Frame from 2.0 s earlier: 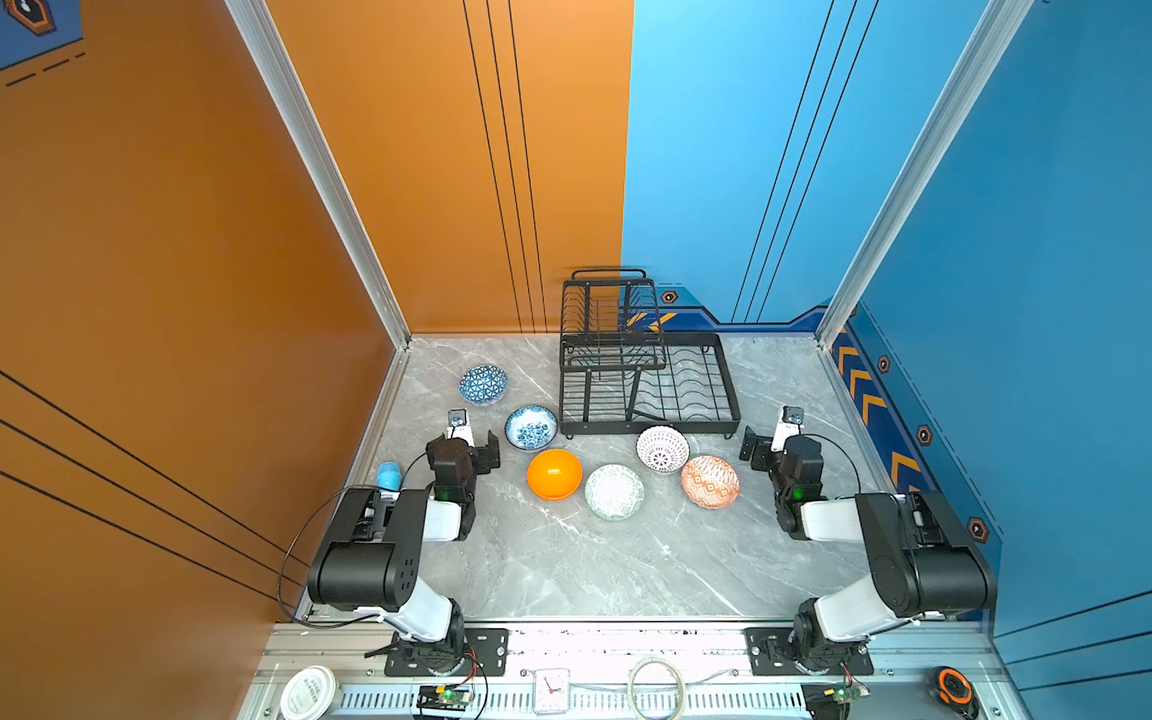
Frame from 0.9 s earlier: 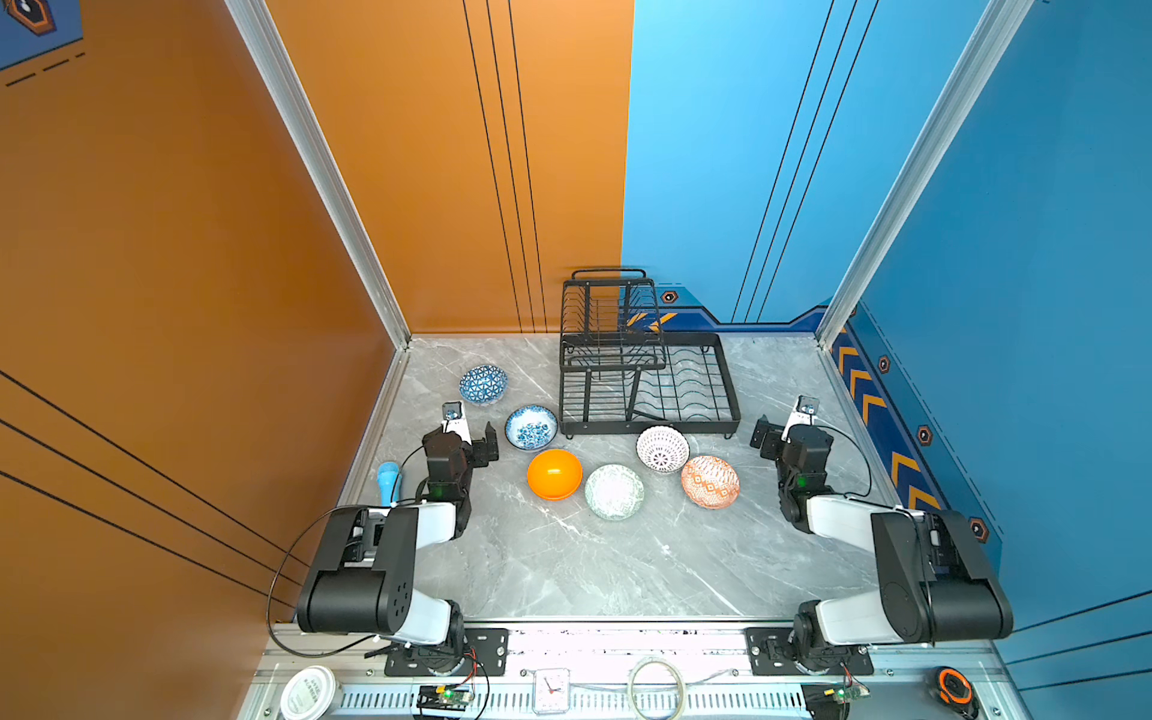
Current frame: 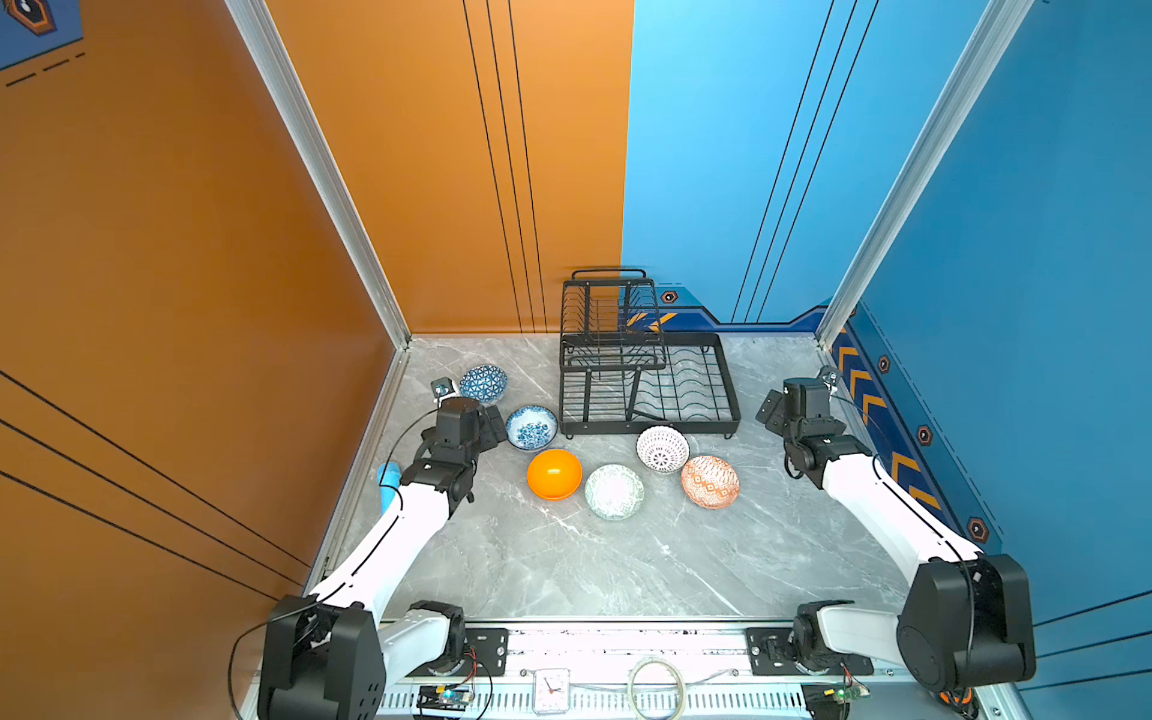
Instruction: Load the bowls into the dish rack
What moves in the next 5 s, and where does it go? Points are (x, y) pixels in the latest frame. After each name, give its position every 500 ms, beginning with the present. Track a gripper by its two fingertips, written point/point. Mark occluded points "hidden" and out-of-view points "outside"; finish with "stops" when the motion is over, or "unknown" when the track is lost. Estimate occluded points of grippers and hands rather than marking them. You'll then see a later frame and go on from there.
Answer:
dark blue geometric-patterned bowl: (482, 383) (482, 383) (482, 383) (482, 383) (481, 379) (476, 360) (488, 325) (524, 275) (585, 268) (617, 277) (630, 289)
robot's left gripper: (448, 429)/(493, 413) (444, 418)/(480, 391) (456, 426)/(484, 398) (457, 413)/(473, 394) (467, 409)/(474, 402) (469, 403)/(471, 401) (466, 337)/(468, 335) (507, 289)/(509, 287) (564, 267)/(567, 265) (591, 275)/(594, 274) (604, 290)/(608, 289)
robot's right gripper: (773, 401)/(819, 423) (747, 374)/(795, 392) (726, 373)/(776, 386) (726, 382)/(778, 394) (723, 378)/(776, 390) (715, 359)/(767, 372) (691, 289)/(740, 310) (651, 241)/(685, 277) (635, 218)/(653, 268) (626, 218)/(631, 268) (634, 223)/(633, 263)

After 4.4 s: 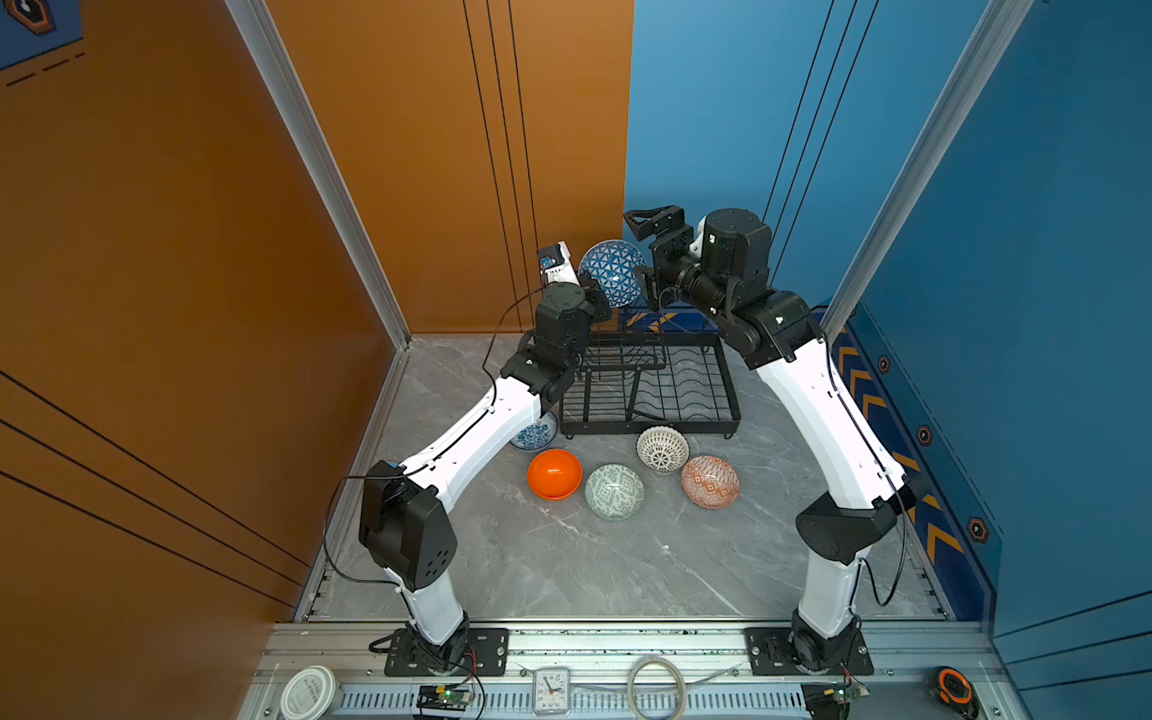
dark blue geometric-patterned bowl: (614, 274) (630, 290) (628, 288) (627, 290) (627, 291) (640, 290) (678, 292) (734, 305) (724, 331) (676, 347) (659, 345)
robot's left gripper: (586, 274)/(590, 273) (603, 287)/(606, 287) (601, 285)/(605, 284) (601, 285)/(605, 284) (600, 289)/(604, 289) (601, 285)/(619, 284) (571, 286)/(625, 280) (580, 281)/(634, 276) (583, 298)/(630, 290) (554, 309)/(595, 294) (556, 310)/(596, 294)
robot's right gripper: (627, 215)/(635, 267) (634, 218)/(633, 260) (633, 249)/(633, 281) (635, 250)/(634, 267) (626, 257)/(626, 262) (636, 258)/(635, 262) (674, 259)/(674, 262) (747, 278)/(747, 281) (729, 304)/(728, 307) (675, 328)/(676, 331) (660, 324)/(660, 327)

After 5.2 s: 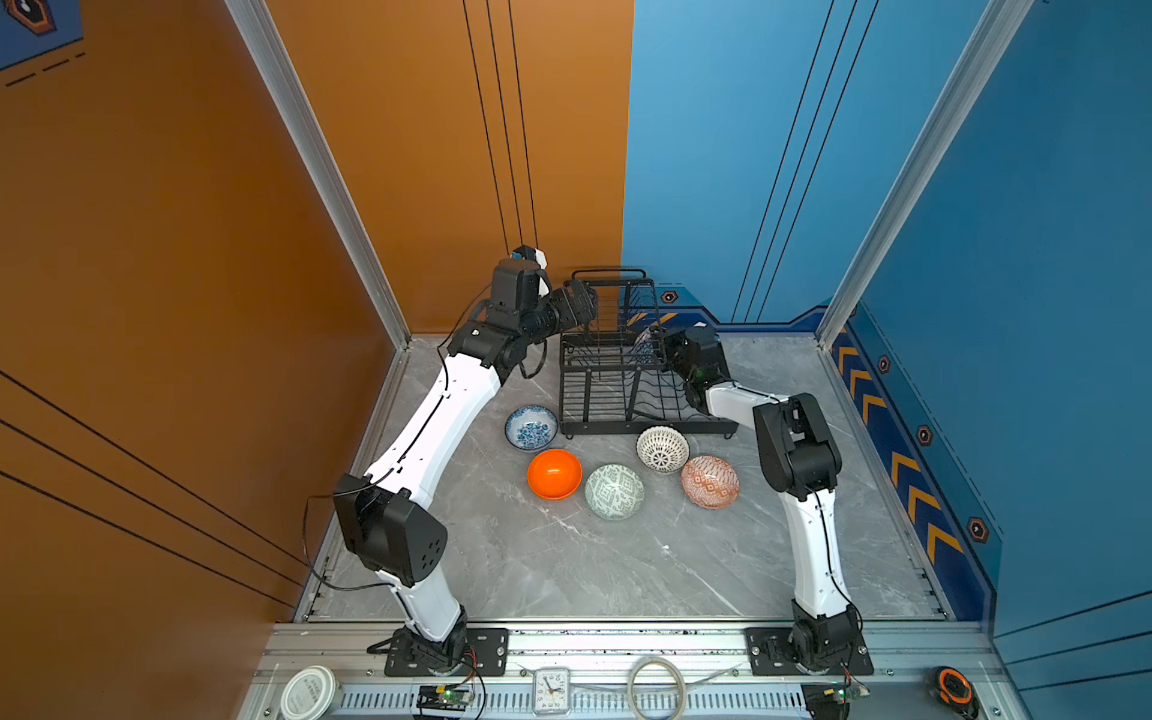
robot's left gripper: (557, 311)/(596, 295) (557, 313)/(597, 296) (557, 314)/(596, 297) (558, 324)/(596, 307) (558, 333)/(596, 317) (555, 338)/(592, 320) stops

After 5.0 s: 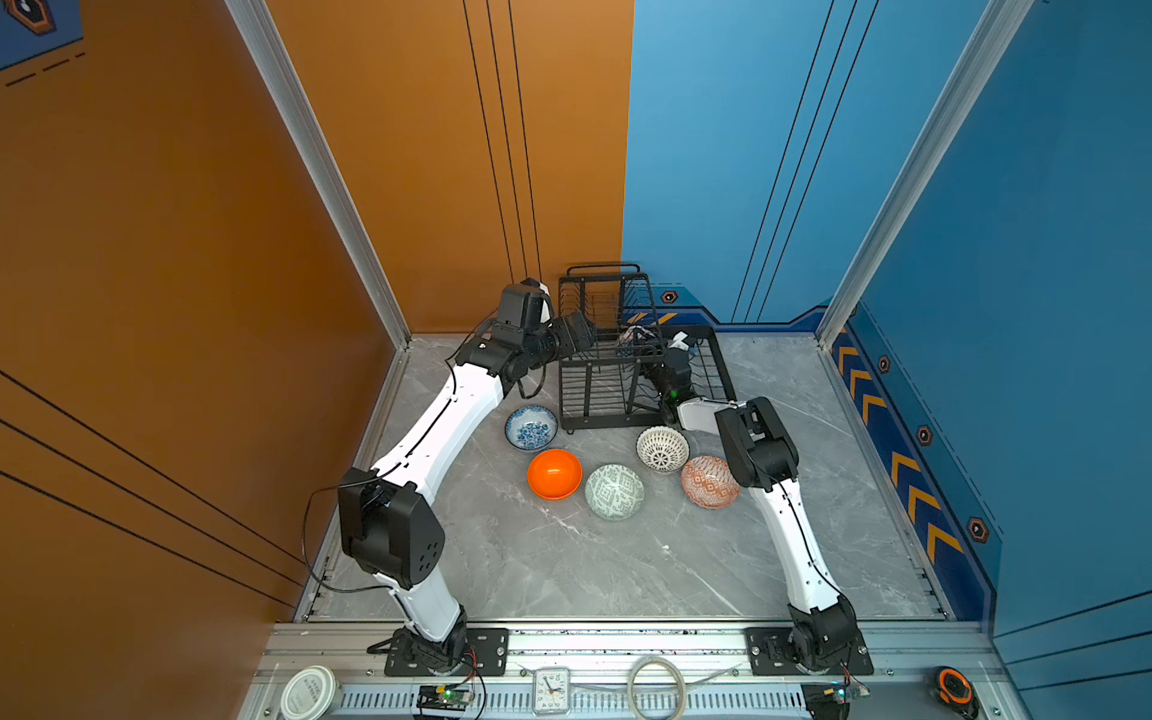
robot's left gripper: (556, 344)/(594, 328) (554, 344)/(592, 327) (554, 344)/(592, 327) (553, 346)/(591, 329) (553, 345)/(591, 328) (553, 344)/(591, 328) (536, 338)/(574, 319) (525, 349)/(562, 328) (550, 344)/(589, 326) (561, 345)/(598, 327) (560, 345)/(598, 327)
robot's right gripper: (635, 330)/(635, 332) (636, 330)/(636, 332) (638, 332)/(638, 334) (638, 332)/(638, 338) (639, 332)/(639, 343) (649, 324)/(649, 345) (665, 313)/(668, 347) (722, 306)/(743, 340) (718, 383)/(750, 397) (722, 403)/(738, 408) (730, 411)/(734, 412)

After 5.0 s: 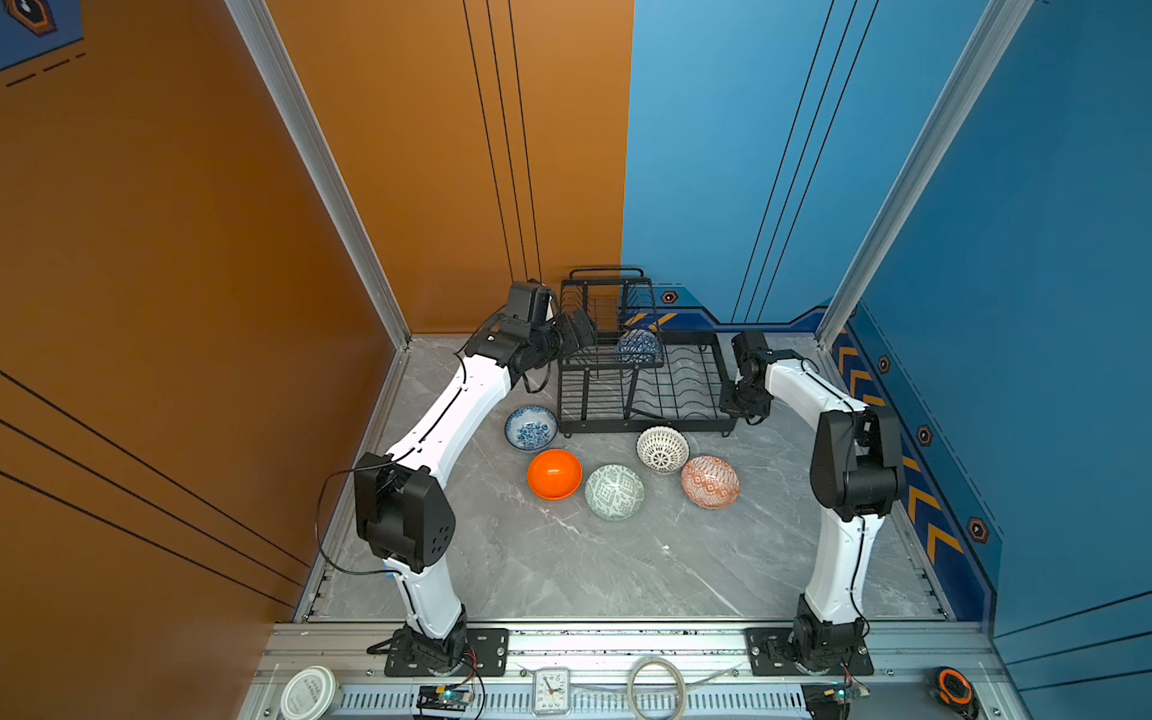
blue and white floral bowl: (531, 427) (527, 428) (527, 428) (527, 428) (527, 428) (527, 428) (527, 428) (527, 428) (526, 426) (517, 404) (508, 371)
robot's left gripper: (560, 346)/(597, 328) (561, 365)/(599, 348) (563, 377)/(603, 359) (551, 372)/(592, 354) (512, 374)/(551, 351) (484, 422)/(515, 389) (495, 445)/(519, 420) (503, 447)/(516, 434) (509, 444)/(510, 442) (502, 442)/(504, 440) (489, 392)/(490, 390)
robot's right gripper: (730, 412)/(734, 413) (728, 421)/(733, 421) (729, 425)/(738, 426) (720, 422)/(741, 425) (716, 396)/(758, 408) (729, 352)/(774, 367) (716, 297)/(759, 316) (693, 310)/(736, 328) (645, 313)/(685, 323) (600, 350)/(639, 348) (589, 353)/(630, 350)

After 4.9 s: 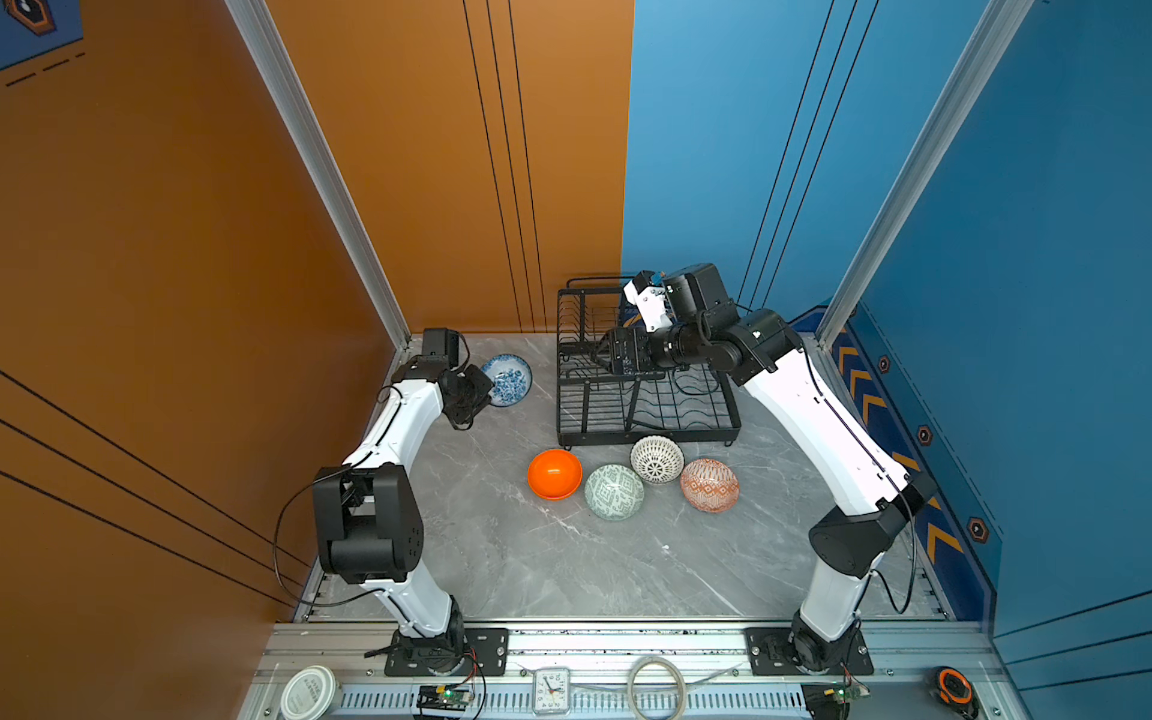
blue and white floral bowl: (506, 380) (517, 335) (555, 304) (591, 288) (623, 283) (639, 286) (644, 291) (647, 295) (648, 295) (660, 288) (678, 280)
robot's left gripper: (488, 400)/(490, 398) (497, 357)/(498, 355) (538, 321)/(540, 319) (568, 294)/(571, 293) (596, 289)/(599, 288) (614, 282)/(617, 281) (616, 290)/(619, 290) (619, 296)/(622, 296) (620, 298)/(623, 298) (619, 293)/(633, 293) (587, 290)/(644, 283)
robot's right gripper: (591, 356)/(632, 354) (588, 331)/(630, 338) (604, 299)/(642, 322) (627, 263)/(655, 298) (634, 234)/(642, 276) (643, 237)/(647, 270) (642, 252)/(644, 265) (645, 260)/(645, 265) (645, 262)/(645, 266) (655, 259)/(655, 263) (675, 254)/(676, 258)

